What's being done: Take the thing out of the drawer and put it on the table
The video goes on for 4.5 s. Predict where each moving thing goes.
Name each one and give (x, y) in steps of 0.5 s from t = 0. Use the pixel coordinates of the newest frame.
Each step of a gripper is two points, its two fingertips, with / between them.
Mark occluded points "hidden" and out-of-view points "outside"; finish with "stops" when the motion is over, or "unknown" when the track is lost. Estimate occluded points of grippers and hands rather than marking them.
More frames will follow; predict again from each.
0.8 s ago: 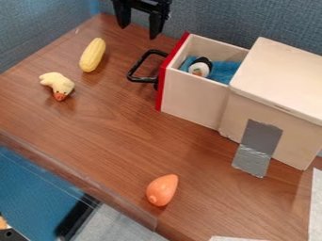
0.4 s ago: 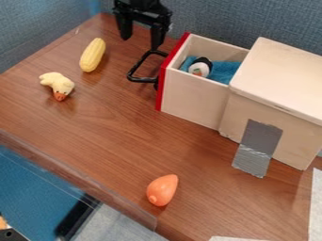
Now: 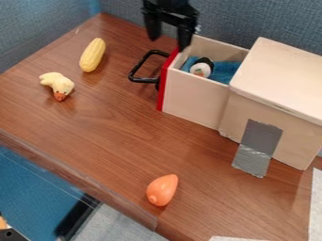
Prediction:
toy sushi roll: (202, 68) (202, 68) (201, 68) (201, 70) (199, 69) (186, 61) (166, 65) (137, 89) (107, 114) (84, 133)
black robot gripper: (153, 41)/(181, 52) (189, 44)/(215, 57) (196, 55)/(220, 69) (192, 69)/(214, 80) (191, 72)/(207, 80) (178, 61)/(194, 70) (158, 61)/(174, 72) (126, 78)/(145, 94) (95, 95)/(115, 115) (70, 109)/(92, 132)

